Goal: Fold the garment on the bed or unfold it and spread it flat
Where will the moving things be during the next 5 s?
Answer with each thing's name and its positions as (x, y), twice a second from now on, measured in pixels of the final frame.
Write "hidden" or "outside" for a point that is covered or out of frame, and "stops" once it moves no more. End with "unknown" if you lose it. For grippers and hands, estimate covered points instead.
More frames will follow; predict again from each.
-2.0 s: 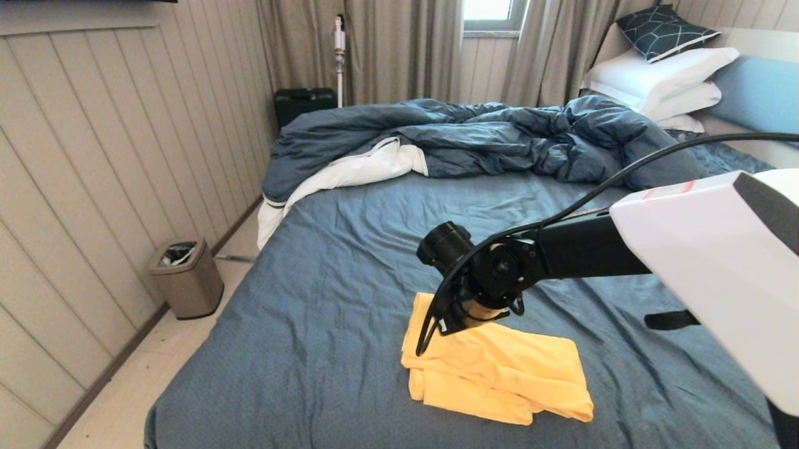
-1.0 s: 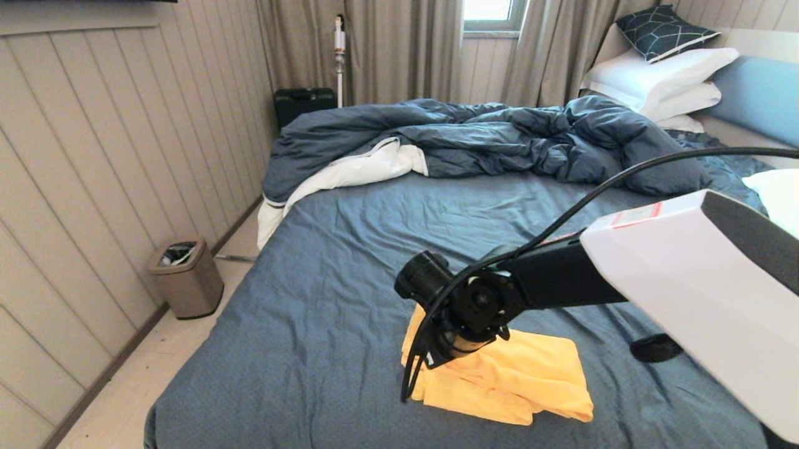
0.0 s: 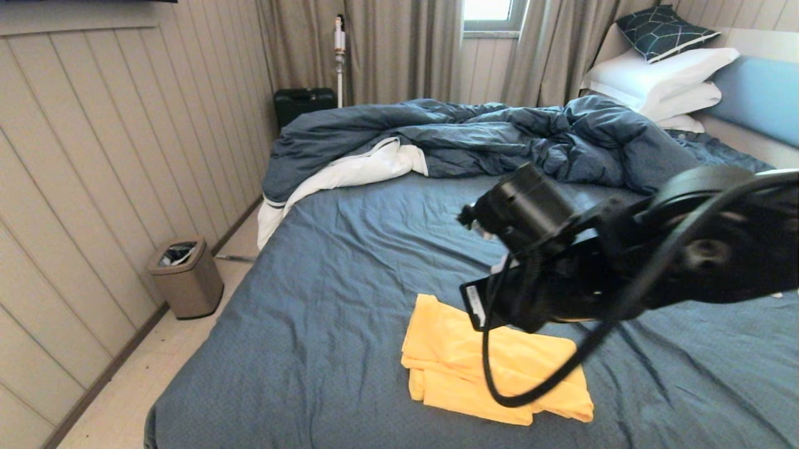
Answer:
robot's right gripper: (490, 299) (760, 278) outside outside outside outside outside outside outside outside outside

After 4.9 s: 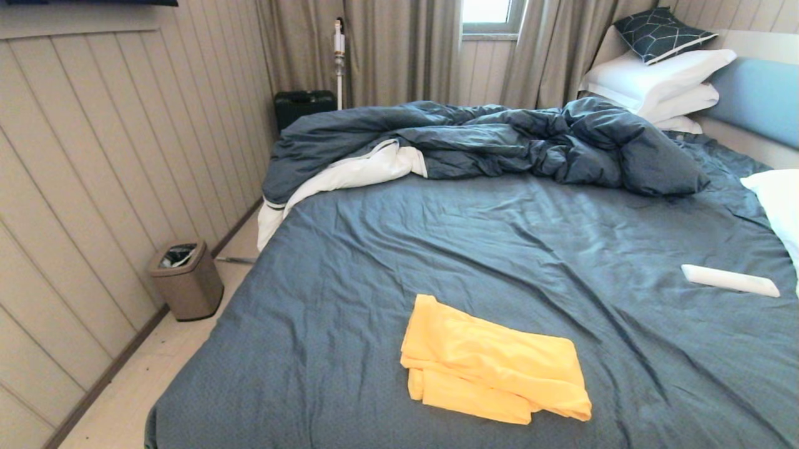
robot's left gripper: outside outside outside outside outside outside outside outside outside outside (118, 350)
robot's right gripper: outside outside outside outside outside outside (582, 242) (472, 309) (452, 325) (441, 329) (436, 326)

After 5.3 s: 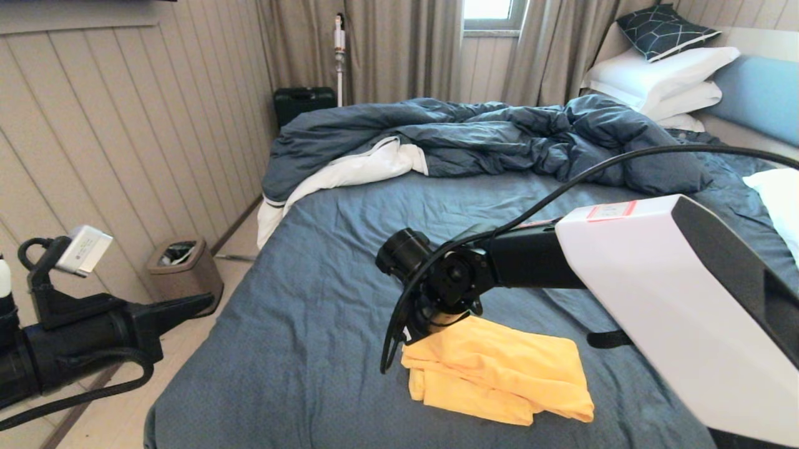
robot's left gripper: (193, 307) (210, 319) (217, 326) (223, 327) (257, 313) (275, 316) (276, 322) (276, 325) (276, 326) (276, 327) (286, 311)
robot's right gripper: (427, 322) (436, 317) (437, 308) (443, 314) (475, 293) (482, 303) (472, 308) (452, 304) (455, 317) (460, 322) (502, 295)

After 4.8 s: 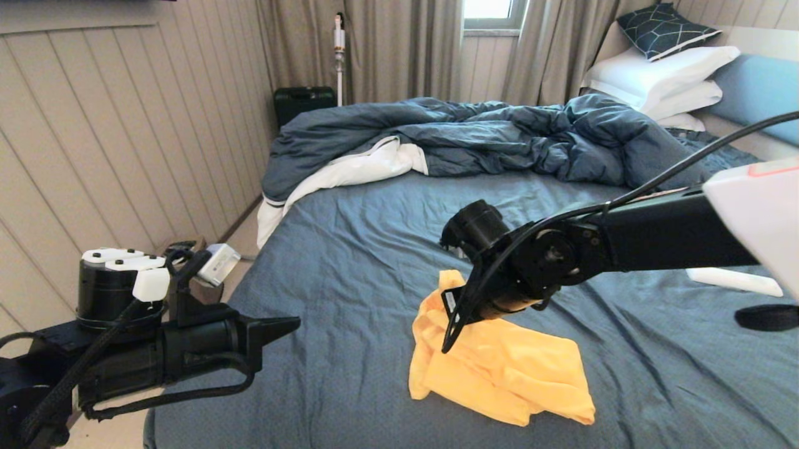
yellow garment: (493, 357) (500, 352) (502, 353) (499, 351) (496, 349) (497, 351) (493, 357) (492, 357) (492, 357) (495, 354) (512, 347)
robot's left gripper: (281, 326) (294, 306) (346, 299) (407, 338) (428, 360) (425, 359) (412, 352) stops
robot's right gripper: (471, 309) (532, 296) (536, 299) (512, 291) (511, 290) (513, 296) (509, 307) (488, 314) (478, 321) (491, 312) (574, 288)

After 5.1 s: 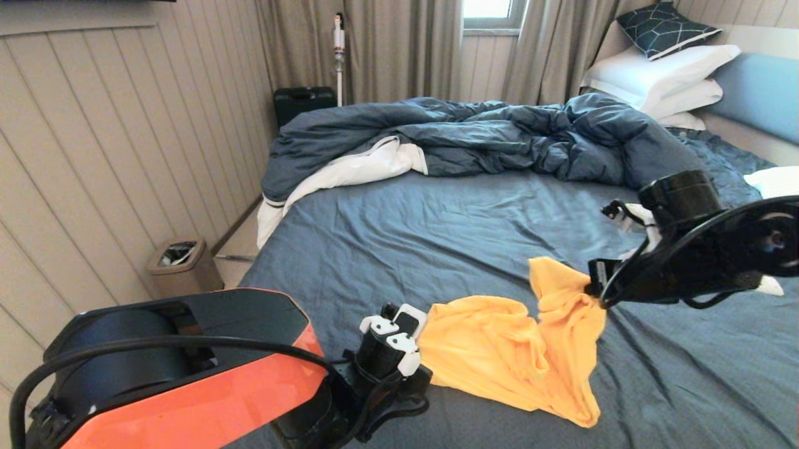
yellow garment: (518, 345) (533, 350) (548, 355) stops
robot's left gripper: (406, 352) (398, 344) (396, 342) (397, 339) (388, 317) (394, 314) (429, 318) (427, 324) (424, 332) (433, 345) (432, 352)
robot's right gripper: (599, 288) (675, 302) (710, 333) (735, 356) (760, 336) (700, 292) (663, 262) (654, 267) (659, 267) (661, 269) (671, 266)

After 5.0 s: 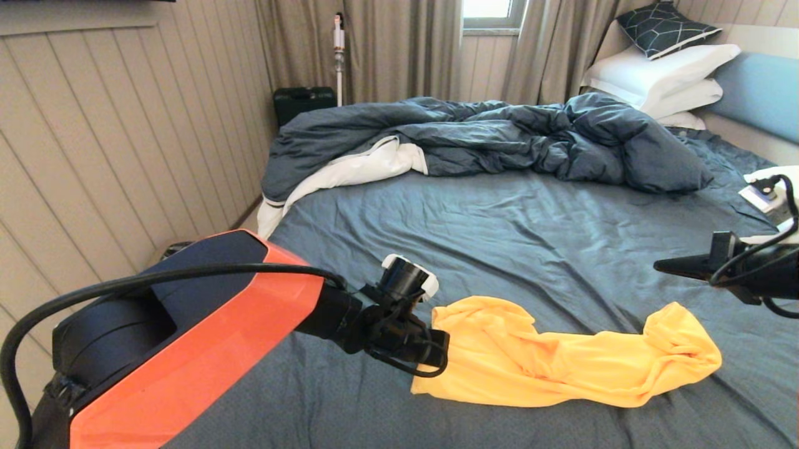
yellow garment: (553, 358) (528, 353) (497, 348) (425, 343) (407, 345) stops
robot's left gripper: (432, 352) (418, 348) (357, 331) (283, 332) (270, 337) (262, 333) (272, 316) (324, 326) (326, 314) (331, 300) (314, 292)
robot's right gripper: (671, 266) (684, 264) (688, 269) (690, 275) (691, 279) (678, 283) (602, 283) (471, 291) (408, 349) (401, 360) (402, 348)

